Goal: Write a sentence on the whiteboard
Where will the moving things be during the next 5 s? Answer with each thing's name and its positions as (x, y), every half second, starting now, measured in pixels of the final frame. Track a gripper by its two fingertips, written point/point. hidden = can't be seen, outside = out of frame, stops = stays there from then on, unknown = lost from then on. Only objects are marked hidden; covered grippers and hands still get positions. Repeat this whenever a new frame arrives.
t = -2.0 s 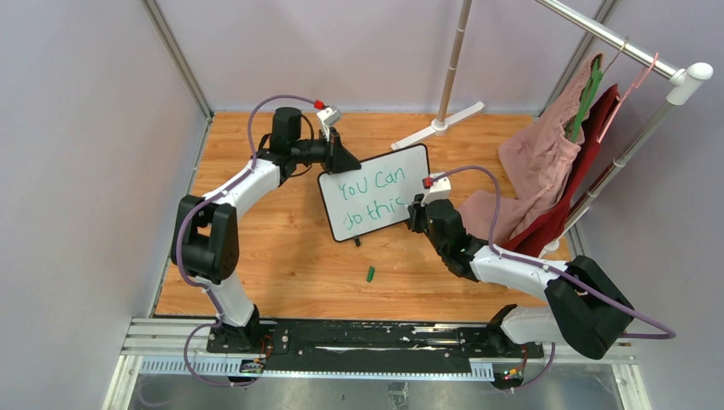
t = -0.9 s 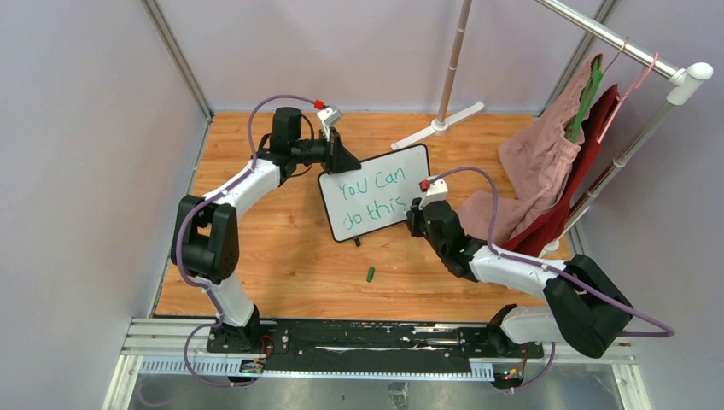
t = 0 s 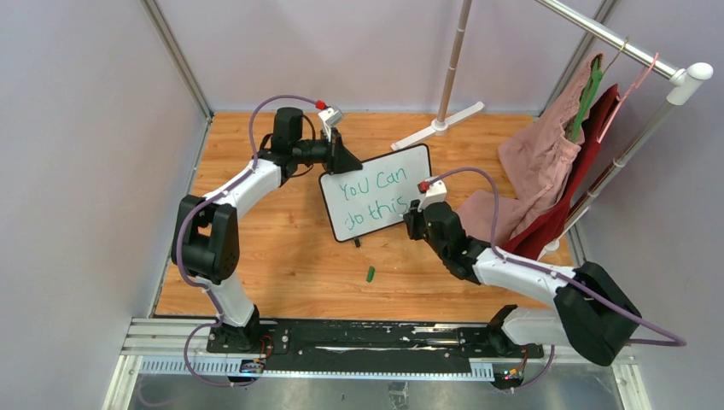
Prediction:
white marker: (411, 219) (426, 221) (428, 213) (432, 207) (430, 209) (426, 213) stops
robot's right gripper: (405, 215)/(408, 214) (420, 216)/(423, 215) (422, 208)/(426, 208) (429, 199)/(432, 199) (424, 204)/(427, 204) (421, 208)/(424, 208) stops

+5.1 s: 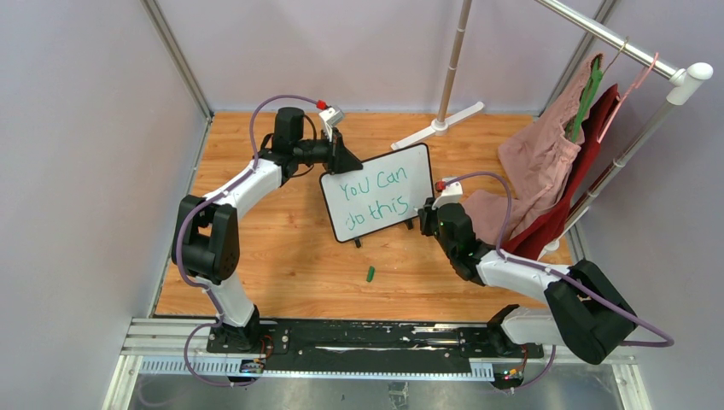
white marker: (424, 213) (430, 207) (433, 215) (431, 232) (434, 239) (443, 245) (447, 248) stops
robot's left gripper: (362, 166)/(363, 167) (361, 165)/(363, 168) (341, 158)/(356, 166) (261, 152)/(294, 149) (312, 210)/(342, 219) (318, 238)/(347, 247) (354, 255)/(373, 266) (363, 264)/(375, 270) (366, 269)/(375, 273) (373, 268)/(378, 270) (354, 270)/(357, 270)
robot's right gripper: (420, 210)/(424, 209) (424, 201)/(427, 201) (428, 211)/(431, 210) (423, 230)/(426, 229) (427, 235)/(430, 234) (436, 241)/(439, 241) (442, 243)/(445, 242) stops

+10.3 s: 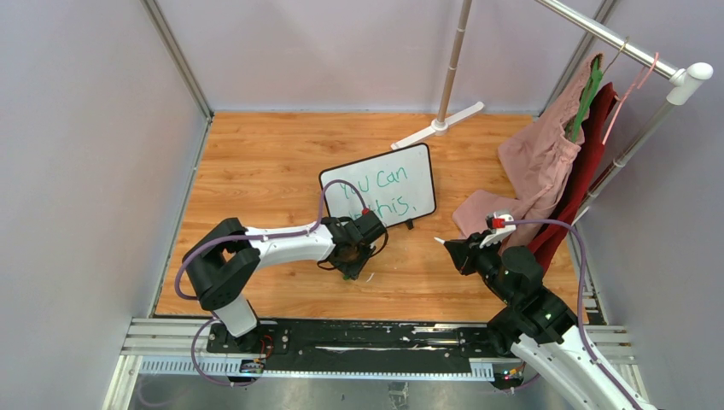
white marker: (452, 245) (452, 245) (451, 246) (437, 232) (410, 198) (384, 187) (363, 190) (348, 190) (341, 191) stops
green marker cap: (350, 275) (351, 276) hidden (343, 215) (331, 182) (312, 157) (292, 152) (282, 154) (286, 156) (293, 157) (295, 158)
robot's left gripper: (347, 270)/(354, 275) (349, 272)/(353, 274) (355, 260)/(359, 261) (347, 231)/(351, 232) (331, 177)/(334, 177) (310, 144)/(311, 144) (289, 144)/(287, 145) (284, 150)/(282, 151) (288, 152)/(286, 153) (297, 153)/(294, 154) (298, 154)/(295, 155)
robot's right gripper: (447, 241)/(450, 241) (447, 241)/(450, 241) (446, 241)/(449, 241) (437, 237)/(440, 236) (409, 180)/(412, 178) (371, 188)/(374, 184) (358, 187)/(361, 183) (341, 188)/(343, 183) (334, 190)/(336, 185) stops

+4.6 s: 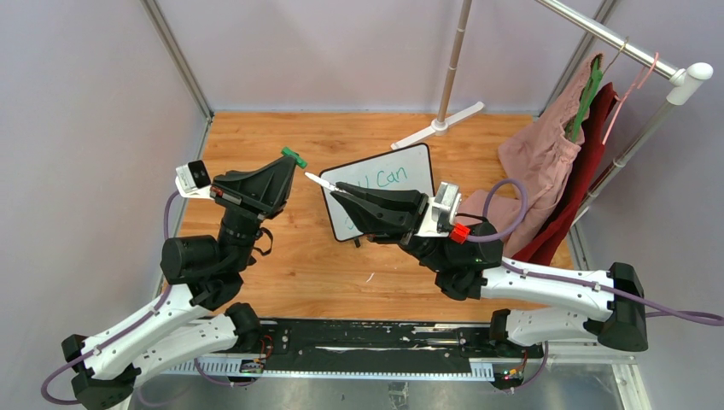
green marker cap: (294, 157) (295, 158) (295, 159) (296, 159) (297, 160) (302, 161) (308, 160) (313, 156) (317, 154) (317, 156) (319, 160)
robot's left gripper: (297, 153)/(294, 154) (298, 154)/(295, 155) (297, 155)/(295, 156) (297, 155)/(295, 156) (300, 156)/(298, 157) (309, 158)/(307, 159) (313, 157)/(311, 157) (318, 155)/(316, 156) (325, 151)/(323, 152) (323, 153)/(320, 154) (334, 159)/(330, 162)
robot's right gripper: (333, 191)/(335, 186) (335, 187)/(337, 183) (335, 185)/(338, 181) (335, 185)/(337, 181) (334, 185)/(337, 181) (332, 183)/(335, 179) (330, 180)/(334, 176) stops

